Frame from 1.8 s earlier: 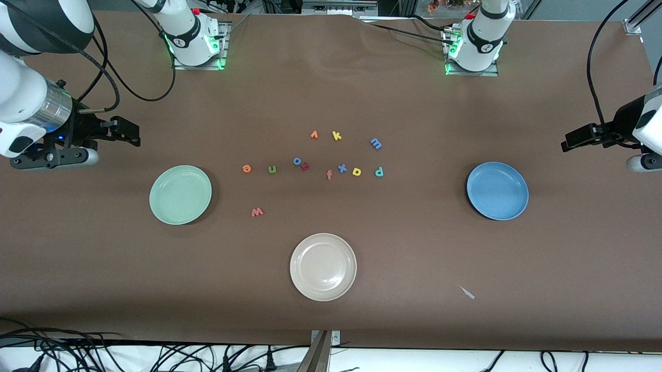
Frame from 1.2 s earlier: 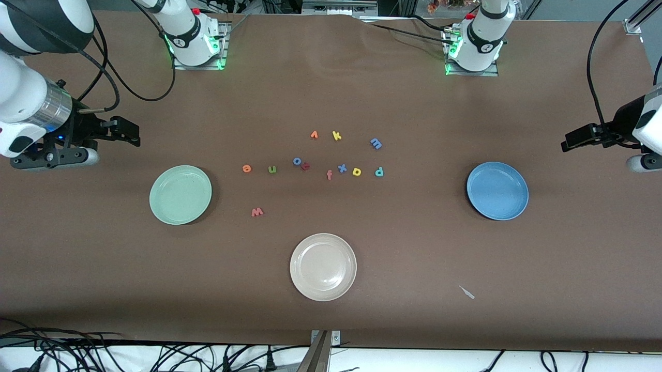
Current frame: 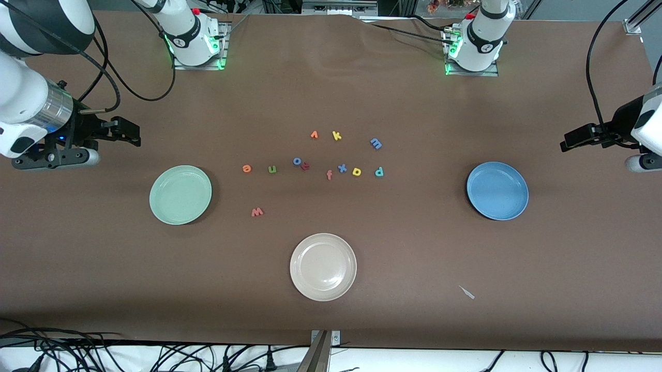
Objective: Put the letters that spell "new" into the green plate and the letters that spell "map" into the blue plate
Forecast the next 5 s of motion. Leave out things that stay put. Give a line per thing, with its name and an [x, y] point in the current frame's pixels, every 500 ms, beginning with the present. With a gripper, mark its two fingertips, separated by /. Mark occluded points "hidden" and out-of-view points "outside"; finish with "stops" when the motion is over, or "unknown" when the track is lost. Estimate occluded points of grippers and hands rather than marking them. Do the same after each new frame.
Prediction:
robot's left gripper: [562, 147]/[600, 144] [562, 147]/[599, 144] [562, 148]/[599, 144] [558, 148]/[595, 145] [491, 155]/[526, 157] [413, 152]/[445, 149] [377, 138]/[403, 130] [366, 138]/[388, 126] [360, 149]/[379, 137] [363, 149]/[381, 139] [367, 148]/[378, 142]
robot's right gripper: [99, 147]/[138, 143] [101, 148]/[140, 144] [107, 151]/[145, 147] [120, 155]/[157, 150] [148, 158]/[183, 155] [181, 162]/[213, 161] [203, 159]/[233, 160] [222, 159]/[250, 159] [229, 163]/[255, 162] [234, 164]/[260, 161] [237, 165]/[261, 162]

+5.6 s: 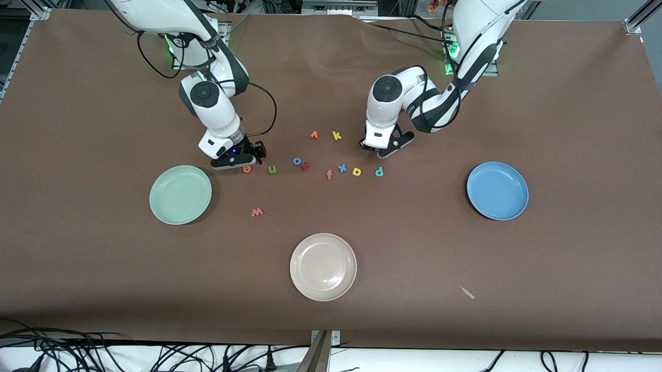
orange letter e: [246, 168] [246, 168] [246, 168] [246, 168] [246, 168] [230, 173] [199, 181] [185, 185] [194, 190] stops
robot's left gripper: [372, 147]/[378, 144] [393, 159]/[400, 156] [446, 173]/[454, 173] [486, 179]/[494, 182] [467, 179]/[489, 187] [407, 180]/[435, 183] [371, 167]/[397, 166] [370, 169]/[392, 167] [372, 172]/[385, 171] [379, 174]/[386, 173] [423, 181]/[432, 182]
robot's right gripper: [238, 166]/[260, 163] [236, 168]/[256, 165] [238, 169]/[254, 166] [241, 169]/[253, 167] [243, 170]/[251, 168] [232, 174]/[240, 172] [190, 182]/[198, 180] [178, 184]/[187, 181] [176, 185]/[189, 180] [205, 178]/[220, 175] [242, 175]/[260, 172]

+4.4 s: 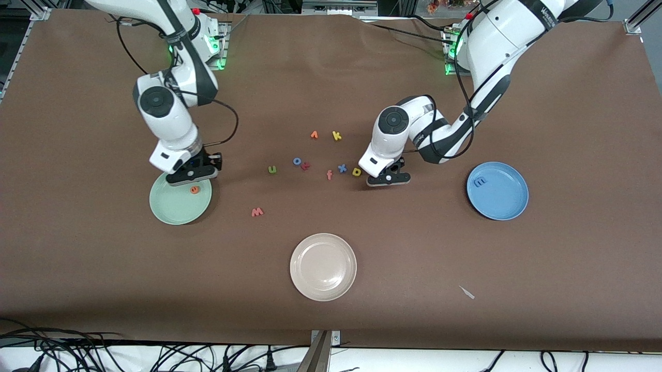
robot's left gripper: [375, 173]/[383, 172] [414, 180]/[422, 180] [474, 186]/[482, 189] [504, 184]/[513, 189] [469, 181]/[497, 187] [403, 183]/[431, 182] [361, 174]/[388, 174] [350, 167]/[375, 168] [349, 168]/[369, 168] [353, 170]/[362, 170] [365, 177]/[373, 177]
robot's right gripper: [197, 180]/[213, 176] [236, 174]/[254, 172] [253, 176]/[275, 172] [256, 173]/[282, 169] [262, 173]/[285, 169] [265, 175]/[281, 172] [267, 175]/[278, 173] [267, 175]/[277, 173] [268, 175]/[275, 174] [263, 176]/[270, 175] [227, 182]/[235, 180]

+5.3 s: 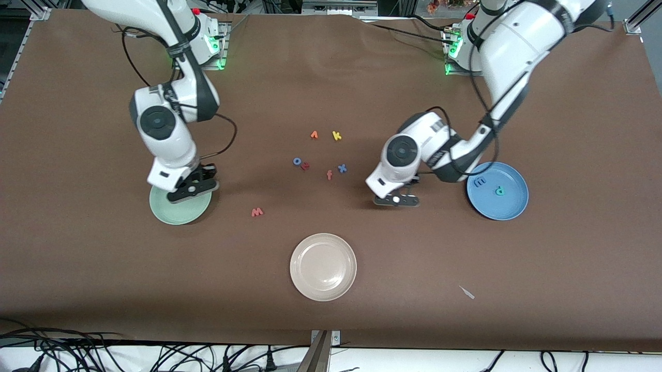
robot's left gripper: [391, 183]/[400, 183] [456, 185]/[464, 187] [493, 184]/[501, 189] [507, 180]/[531, 193] [520, 180]/[548, 192] [529, 177]/[561, 183] [544, 165]/[583, 164] [569, 137]/[613, 135] [558, 136]/[598, 136] [552, 130]/[595, 131] [552, 129]/[594, 131]
robot's right gripper: [193, 189]/[201, 187] [169, 190]/[176, 187] [163, 192]/[180, 185] [190, 195]/[210, 189] [224, 217]/[249, 208] [238, 223]/[264, 213] [246, 217]/[271, 212] [249, 215]/[272, 212] [250, 215]/[268, 213] [253, 215]/[265, 213] [247, 217]/[258, 215]

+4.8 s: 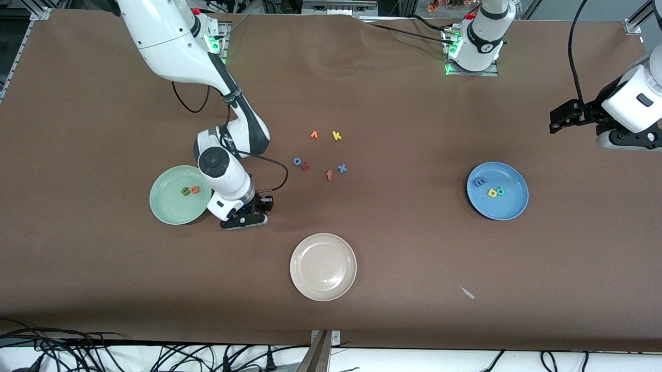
robot's right gripper: [253, 215]/[264, 214] [229, 217]/[240, 215] [181, 204]/[193, 200] [159, 183]/[172, 180] [149, 186]/[177, 179] [144, 182]/[174, 177] [118, 171]/[154, 165] [117, 169]/[154, 164] [118, 163]/[158, 159] [96, 150]/[137, 147] [81, 131]/[124, 129]

